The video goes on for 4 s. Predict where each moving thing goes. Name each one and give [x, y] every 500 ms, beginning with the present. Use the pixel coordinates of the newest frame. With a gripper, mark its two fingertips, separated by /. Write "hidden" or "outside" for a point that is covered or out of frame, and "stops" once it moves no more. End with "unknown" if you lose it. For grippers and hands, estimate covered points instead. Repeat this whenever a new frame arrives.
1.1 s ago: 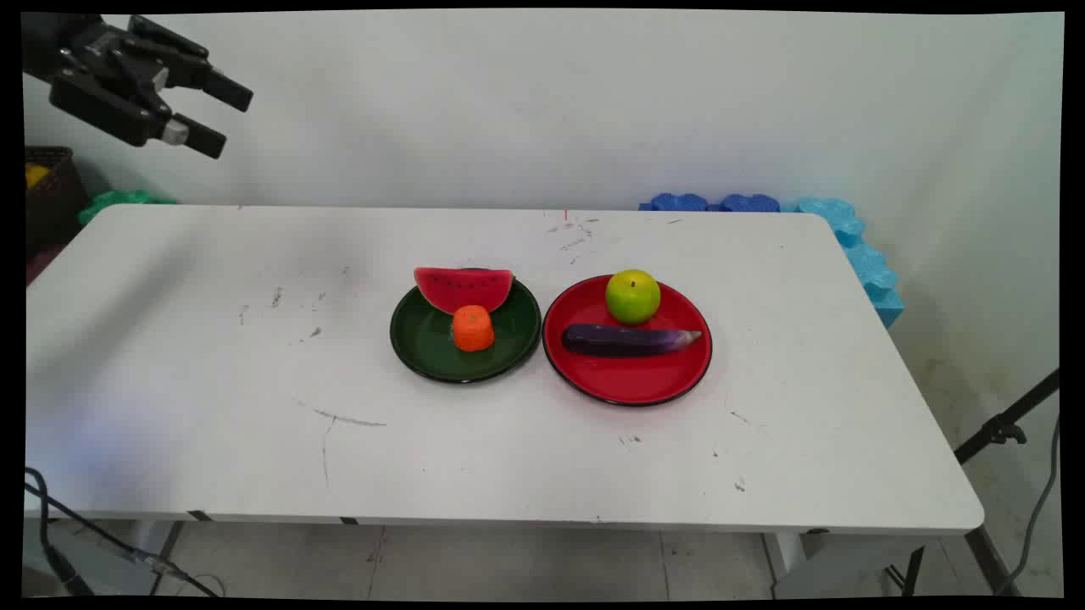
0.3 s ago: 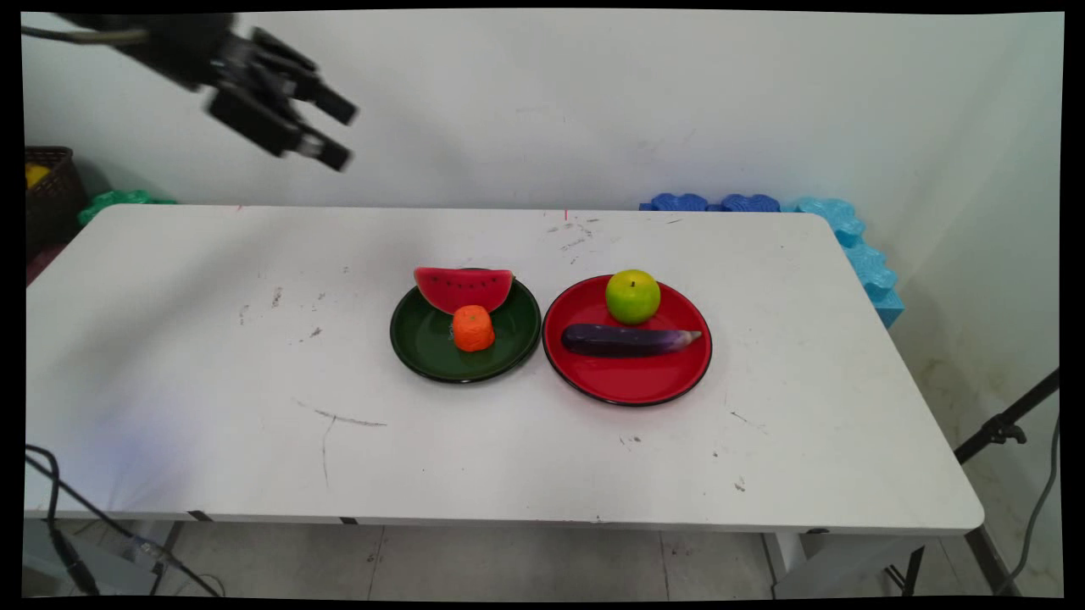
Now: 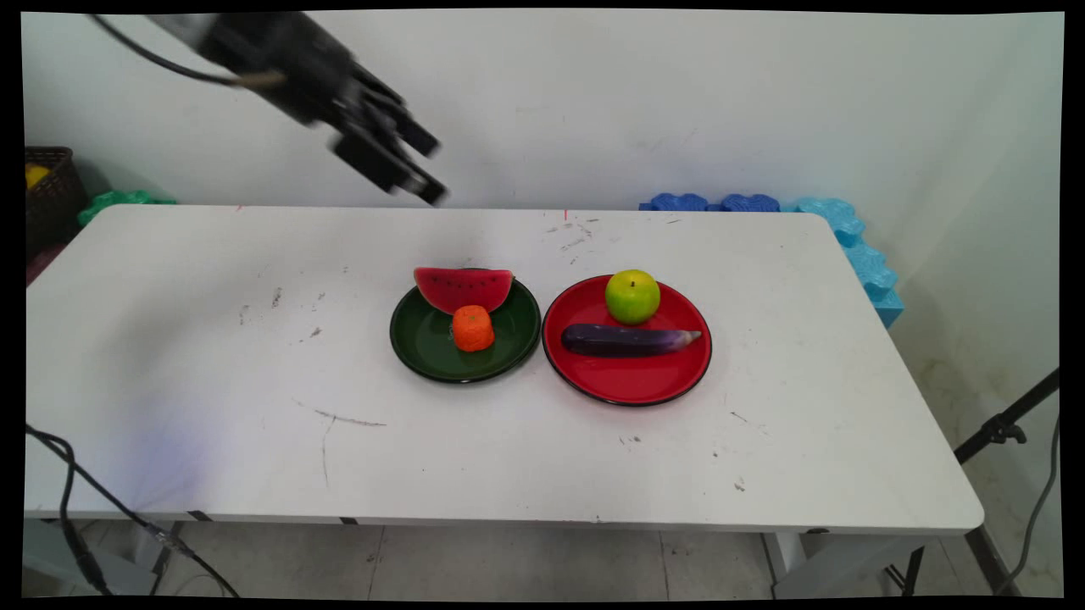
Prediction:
purple eggplant: [629, 341] [629, 341] [629, 341] [629, 341] [630, 343] [632, 339] [613, 316] [533, 306] [458, 327]
black robot gripper: [439, 197]/[434, 149] [520, 278]/[509, 227] [570, 335]/[560, 286] [603, 358]/[594, 313] [617, 364]/[611, 327] [619, 354]/[615, 327] [601, 329]/[596, 304] [520, 320]/[519, 294] [442, 341]/[444, 315]

